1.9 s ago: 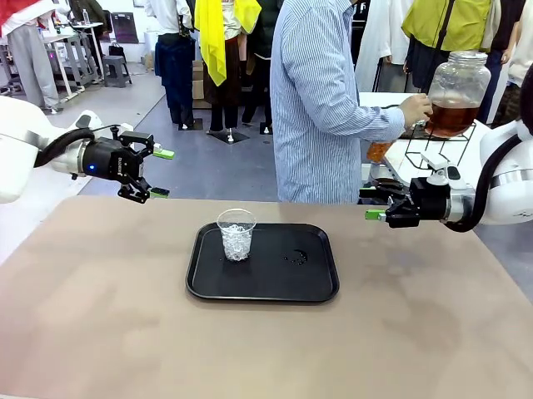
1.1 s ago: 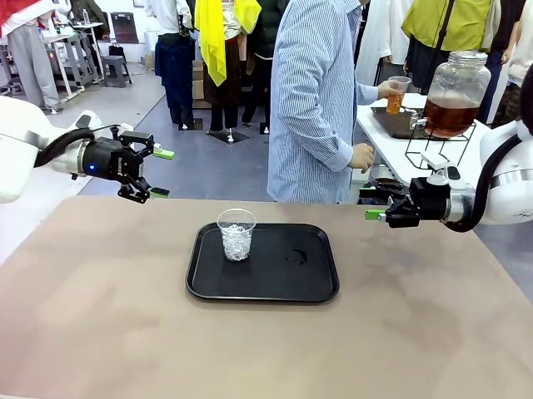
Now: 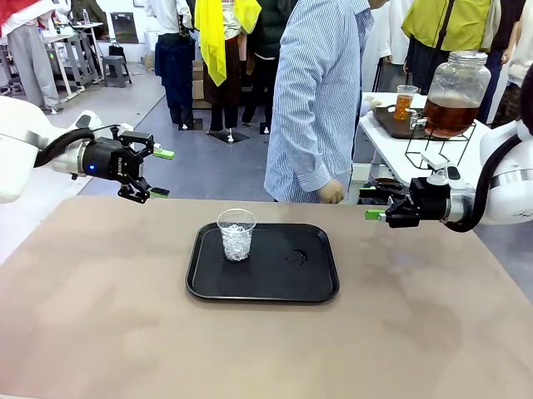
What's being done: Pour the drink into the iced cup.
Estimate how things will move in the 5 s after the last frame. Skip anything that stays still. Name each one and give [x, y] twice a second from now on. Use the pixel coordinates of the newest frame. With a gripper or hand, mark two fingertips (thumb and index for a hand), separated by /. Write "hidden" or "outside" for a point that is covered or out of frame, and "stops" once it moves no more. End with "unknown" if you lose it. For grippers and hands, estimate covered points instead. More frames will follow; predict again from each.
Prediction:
hand on the left: [343, 194]/[339, 199] [321, 200]/[316, 206] [306, 201]/[300, 209] [256, 200]/[249, 207] [229, 179]/[225, 188] [230, 166]/[229, 183] [238, 175]/[236, 205] [239, 175]/[237, 205] [240, 174]/[238, 205] [244, 172]/[242, 203] [248, 168]/[245, 200]
hand on the right: [380, 103]/[374, 98] outside outside [330, 196]/[336, 192] [326, 200]/[333, 197] [323, 202]/[330, 201] [319, 201]/[326, 201] [322, 202]/[328, 201] [325, 202]/[330, 201] [331, 202]/[338, 202] [337, 202]/[344, 202]
robot's left gripper: [173, 159]/[169, 193] [173, 159]/[169, 193] [173, 159]/[169, 193] [173, 159]/[169, 193] [173, 159]/[169, 193] [173, 159]/[169, 193] [173, 159]/[169, 193] [173, 159]/[169, 193] [173, 159]/[169, 193] [170, 155]/[170, 181] [166, 176]/[171, 189]

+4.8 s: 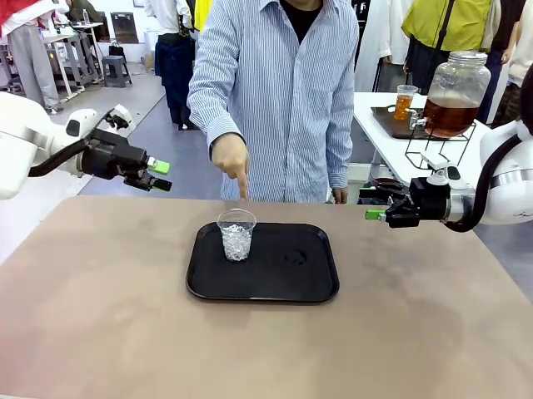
hand on the left: [247, 170]/[245, 201] [248, 167]/[245, 198] [249, 164]/[245, 195] [246, 163]/[241, 193] [246, 166]/[242, 196] [247, 168]/[242, 198] [242, 156]/[240, 185] [230, 142]/[227, 153] [226, 172]/[220, 177] [225, 185]/[220, 189] [225, 190]/[221, 193]
robot's left gripper: [168, 171]/[171, 186] [166, 174]/[170, 189] [165, 184]/[172, 186] [174, 214]/[180, 199] [175, 215]/[180, 199] [184, 226]/[189, 202] [194, 238]/[200, 215] [206, 241]/[210, 219] [212, 244]/[216, 223] [219, 242]/[222, 222] [225, 243]/[228, 223]

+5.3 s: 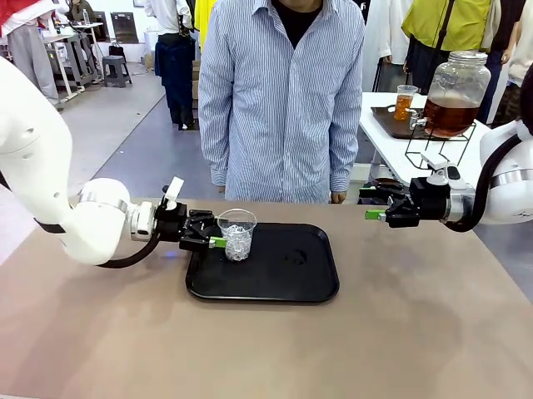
clear plastic cup with ice: [236, 235] [236, 235] [236, 235] [236, 235] [237, 235] [238, 232] [244, 208] [255, 175] [257, 169] stops
hand on the left: [225, 190]/[221, 193] [226, 191]/[221, 193] [226, 191]/[222, 194] [227, 191]/[222, 194] [227, 190]/[222, 193] [227, 192]/[221, 195] [228, 196]/[222, 200] [236, 195]/[230, 200] [244, 182]/[239, 187] [272, 150]/[266, 156] [292, 138]/[271, 134]
robot's left gripper: [226, 244]/[229, 224] [230, 245]/[233, 225] [234, 246]/[237, 226] [238, 246]/[241, 226] [242, 248]/[244, 227] [247, 244]/[249, 231] [250, 222]/[251, 209] [266, 177]/[265, 168] stops

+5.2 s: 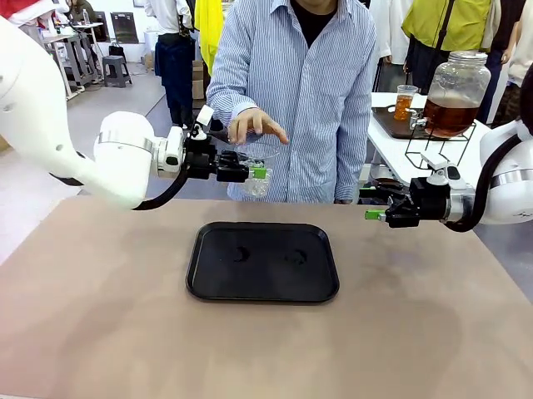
clear plastic cup with ice: [257, 170] [257, 170] [257, 170] [257, 170] [256, 170] [254, 168] [255, 167] [253, 169] [251, 170] [251, 177] [263, 182]
hand on the left: [288, 142]/[259, 132] [277, 152]/[254, 152] [277, 152]/[249, 157] [277, 152]/[250, 158] [275, 152]/[251, 160] [273, 151]/[251, 159] [274, 150]/[253, 158] [271, 151]/[249, 160] [269, 152]/[246, 161] [269, 160]/[249, 170] [278, 168]/[269, 177]
hand on the right: [337, 204]/[344, 206] [339, 206]/[346, 208] [343, 204]/[350, 206] [342, 206]/[349, 208] [342, 206]/[349, 208] [341, 206]/[348, 208] [340, 205]/[346, 207] [338, 205]/[345, 206] [337, 204]/[344, 205] [329, 201]/[336, 202] [321, 193]/[328, 195]
robot's left gripper: [266, 174]/[265, 165] [266, 174]/[265, 165] [266, 174]/[265, 165] [266, 174]/[265, 165] [266, 174]/[265, 165] [261, 176]/[260, 163] [237, 183]/[239, 170] [194, 204]/[200, 186] [179, 203]/[185, 184] stops

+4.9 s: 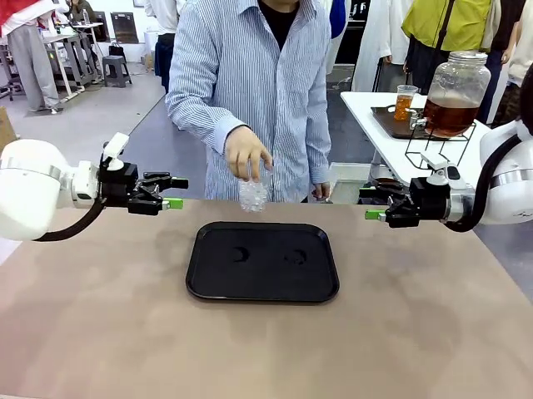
clear plastic cup with ice: [253, 185] [320, 165] [368, 146] [393, 143] [403, 146] stops
hand on the left: [271, 169]/[256, 180] [337, 157]/[333, 164] [389, 130]/[384, 139] [415, 111]/[412, 120] [424, 101]/[422, 113] [431, 100]/[426, 113] [437, 101]/[428, 116] [437, 101]/[428, 116] [436, 101]/[427, 115] [435, 100]/[427, 113] [429, 100]/[425, 113]
hand on the right: [319, 197]/[326, 199] outside [376, 137]/[387, 130] [388, 142]/[397, 132] [398, 146]/[406, 135] [399, 146]/[408, 135] [398, 144]/[408, 135] stops

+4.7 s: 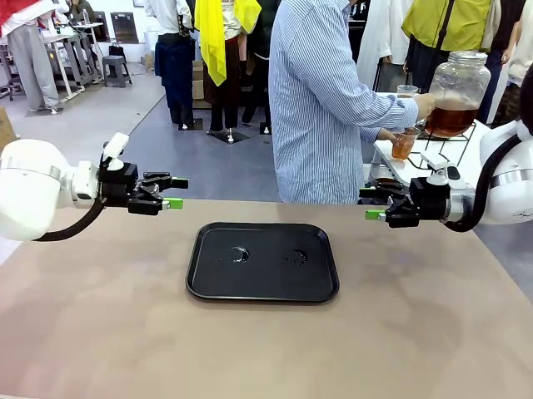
clear plastic cup with ice: [404, 143] [404, 143] [402, 143] [399, 142] [392, 140] [379, 122] [406, 103] [414, 116] stops
hand on the left: [434, 100]/[427, 112] [426, 100]/[423, 113] [419, 101]/[421, 112] [419, 96]/[422, 105] [411, 116]/[416, 123] [391, 142]/[392, 150] [375, 165]/[372, 172] [360, 178]/[358, 186] [354, 184]/[351, 192] [347, 190]/[344, 197] [342, 195]/[339, 202]
hand on the right: [396, 142]/[406, 133] [396, 141]/[406, 132] [392, 140]/[403, 131] [387, 138]/[399, 131] outside [375, 121]/[381, 109] [407, 102]/[408, 91] [416, 112]/[420, 103] outside outside outside

